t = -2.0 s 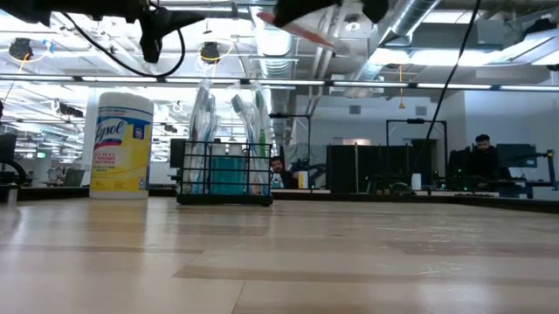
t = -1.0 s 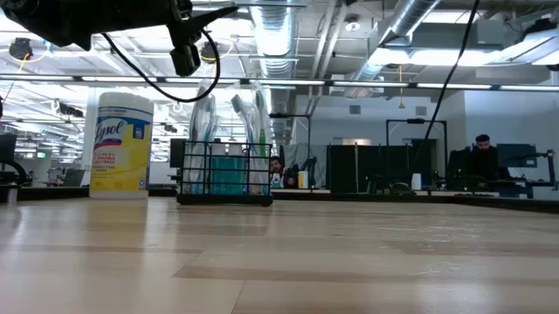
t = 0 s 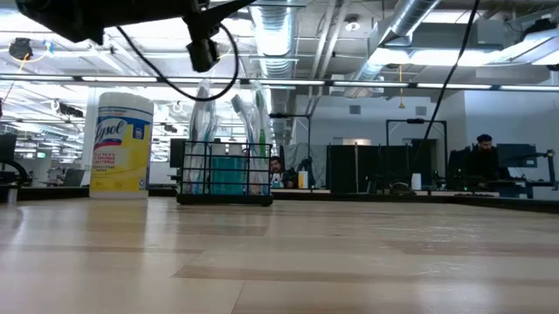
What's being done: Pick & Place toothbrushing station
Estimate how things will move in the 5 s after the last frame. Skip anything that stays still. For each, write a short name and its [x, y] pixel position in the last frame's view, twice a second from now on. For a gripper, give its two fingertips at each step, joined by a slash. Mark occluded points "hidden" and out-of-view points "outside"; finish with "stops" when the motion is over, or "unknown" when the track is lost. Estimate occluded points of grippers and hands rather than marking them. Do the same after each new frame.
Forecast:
orange toothbrush in clear wrapper: hidden hidden hidden [201, 1] [190, 1] hidden hidden hidden hidden [234, 6] [255, 17]
robot's right gripper: outside outside outside outside outside [267, 0]/[267, 0] [301, 23]/[301, 23] outside outside outside outside

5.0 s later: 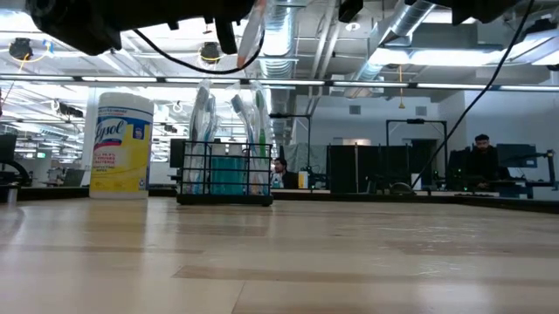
orange toothbrush in clear wrapper: [255, 17] [282, 10] [282, 11] [283, 12] [284, 13] [286, 14] [285, 23] [285, 52] [269, 82] [263, 96] [261, 106]
robot's right gripper: outside outside outside outside outside outside outside [287, 9]/[287, 10] [274, 50]/[274, 50] [262, 73]/[262, 73] [265, 77]/[265, 77]

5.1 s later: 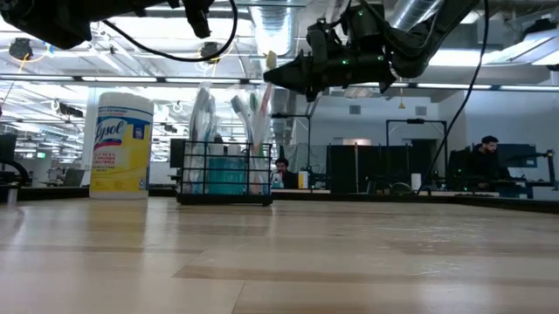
orange toothbrush in clear wrapper: [260, 108] [264, 102] [266, 106] [268, 109] [265, 127] [263, 137] [261, 144] stops
robot's right gripper: [265, 77]/[265, 77] [268, 66]/[268, 66] [268, 74]/[268, 74] [268, 75]/[268, 76] [262, 94]/[262, 94] [259, 105]/[259, 105] [256, 124]/[256, 126] [257, 113]/[258, 118] [265, 97]/[265, 108] [282, 81]/[281, 92] [314, 80]/[309, 88]

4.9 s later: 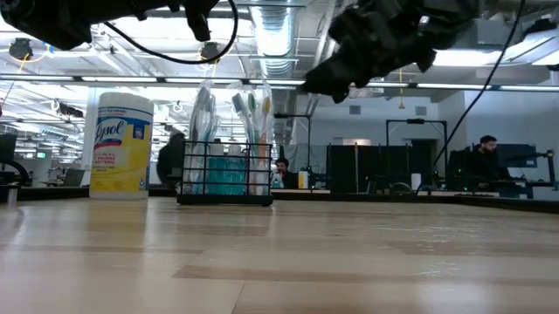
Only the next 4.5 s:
robot's left gripper: outside outside outside outside outside outside outside [202, 6]/outside [170, 38]/[164, 28] [156, 39]/[148, 29]
robot's right gripper: [304, 79]/[300, 88] [359, 69]/[353, 77] [401, 73]/[393, 81] [428, 57]/[421, 64] [446, 65]/[438, 72] [438, 92]/[432, 97] [436, 97]/[432, 105] stops

